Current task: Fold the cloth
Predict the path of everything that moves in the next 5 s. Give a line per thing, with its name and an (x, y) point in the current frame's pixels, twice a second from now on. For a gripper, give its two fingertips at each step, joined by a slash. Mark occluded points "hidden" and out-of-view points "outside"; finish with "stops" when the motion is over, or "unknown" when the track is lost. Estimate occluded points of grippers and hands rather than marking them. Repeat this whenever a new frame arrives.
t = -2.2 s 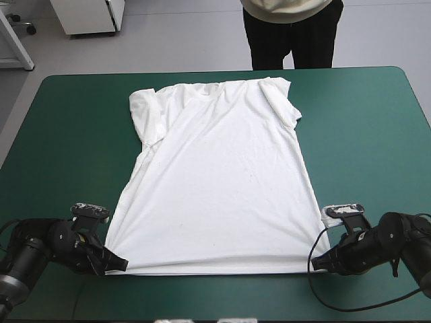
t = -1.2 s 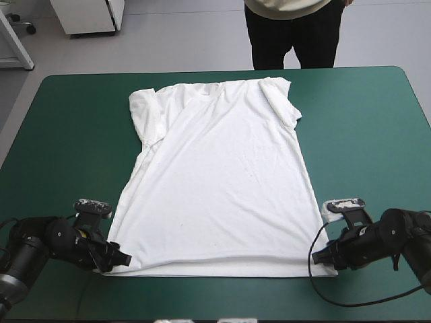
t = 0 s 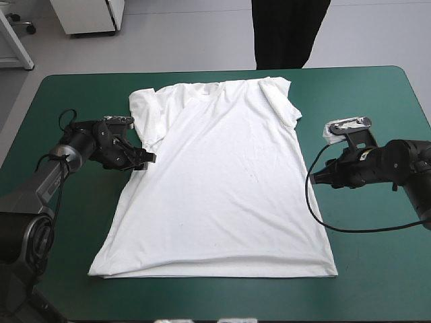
white T-shirt: (217, 184) (217, 184) (217, 184) (217, 184) (216, 183) (216, 182) (216, 163) (215, 137) (210, 140) (213, 159) (213, 111)
left gripper: (146, 156)/(133, 171) (145, 157)/(136, 168) (142, 162)/(140, 164) (142, 163)/(140, 165) (141, 155)/(139, 157) (139, 144)/(137, 146) (123, 110)/(121, 112) (87, 77)/(85, 79) (52, 71)/(50, 74) (60, 82)/(58, 84) (92, 45)/(90, 47)
right gripper: (326, 163)/(336, 187) (325, 162)/(335, 186) (307, 160)/(317, 180) (291, 142)/(299, 157) (288, 135)/(293, 145) (291, 134)/(294, 138) (306, 106)/(308, 108) (335, 73)/(337, 76) (357, 72)/(359, 75) (363, 86)/(365, 89) (329, 47)/(331, 49)

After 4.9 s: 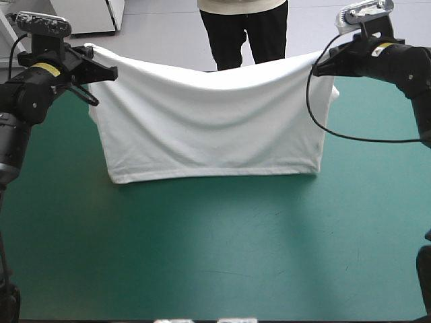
white T-shirt: (213, 119) (212, 58) (217, 119) (217, 140) (217, 160) (217, 179) stops
left gripper: (92, 49)/(90, 52) (98, 20)/(96, 22) (132, 118)/(130, 120) (127, 153)/(125, 155) (122, 188)/(120, 190) (117, 219)/(114, 222) (117, 187)/(106, 206) (107, 154)/(105, 174) (105, 147)/(107, 161) (110, 156)/(110, 161) (113, 147)/(112, 150)
right gripper: (330, 52)/(332, 55) (325, 17)/(327, 20) (309, 110)/(311, 112) (313, 147)/(316, 150) (318, 185)/(321, 187) (323, 217)/(327, 221) (332, 179)/(339, 198) (334, 161)/(342, 186) (332, 160)/(341, 185) (332, 162)/(340, 188) (332, 163)/(340, 189)

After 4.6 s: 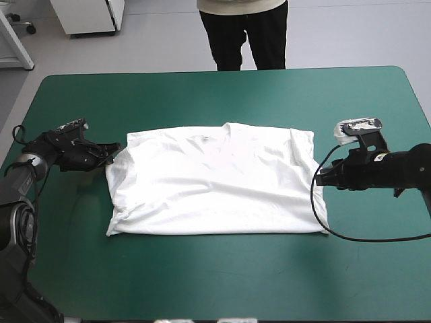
white T-shirt: (217, 180) (217, 180) (218, 180) (219, 180) (220, 180) (220, 180) (220, 180) (220, 180) (220, 180) (219, 183) (218, 188)
left gripper: (111, 158)/(110, 161) (114, 142)/(113, 145) (143, 146)/(141, 148) (163, 158)/(159, 160) (153, 123)/(140, 142) (117, 159)/(101, 185) (121, 221)/(112, 242) (125, 224)/(119, 237) (125, 230)/(123, 233) (122, 233)/(119, 235) (116, 237)/(114, 240)
right gripper: (332, 163)/(340, 188) (332, 163)/(340, 189) (332, 163)/(340, 190) (333, 165)/(341, 191) (335, 174)/(345, 194) (345, 198)/(353, 218) (343, 206)/(352, 233) (343, 206)/(351, 234) (330, 212)/(338, 234) (323, 219)/(330, 234) (326, 225)/(331, 235)

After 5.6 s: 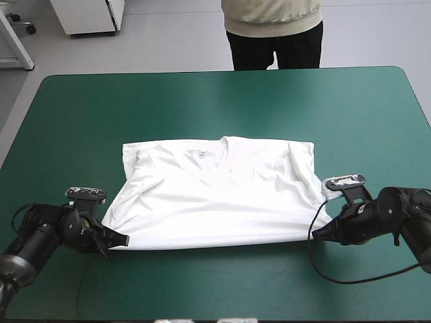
white T-shirt: (218, 194) (219, 186) (221, 174) (221, 168) (221, 167) (220, 166) (220, 166) (219, 167) (218, 167) (219, 166) (215, 163)
left gripper: (110, 243)/(108, 246) (110, 204)/(108, 207) (126, 164)/(124, 166) (142, 138)/(137, 144) (152, 118)/(143, 135) (189, 134)/(181, 146) (222, 160)/(219, 162) (223, 162)/(221, 164) (224, 164)/(222, 166) (224, 164)/(222, 166) (211, 155)/(209, 157)
right gripper: (329, 233)/(331, 236) (329, 204)/(331, 207) (320, 162)/(322, 164) (318, 133)/(321, 139) (324, 114)/(332, 132) (336, 132)/(343, 151) (336, 161)/(340, 174) (312, 165)/(316, 174) (294, 168)/(297, 174) (302, 168)/(304, 171) (296, 156)/(298, 158)

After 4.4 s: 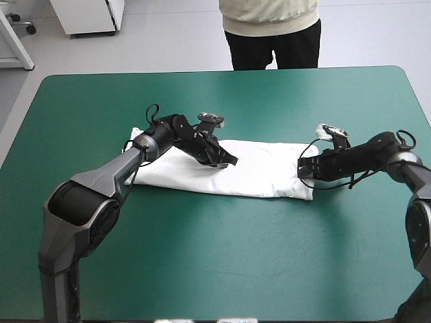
white T-shirt: (219, 167) (218, 164) (204, 161) (189, 159) (176, 161) (172, 164) (172, 164) (172, 164) (173, 164) (220, 157) (267, 150)
left gripper: (224, 164)/(222, 166) (224, 163)/(222, 165) (158, 121)/(156, 123) (110, 97)/(108, 100) (96, 103)/(94, 106) (103, 109)/(101, 112) stops
right gripper: (302, 171)/(303, 174) (305, 159)/(306, 162) (260, 143)/(262, 146) (211, 136)/(213, 139) (163, 147)/(165, 150) (148, 159)/(153, 164) (167, 134)/(176, 149) (208, 140)/(214, 154) (217, 159)/(220, 165) (263, 153)/(264, 155) (309, 143)/(310, 145)

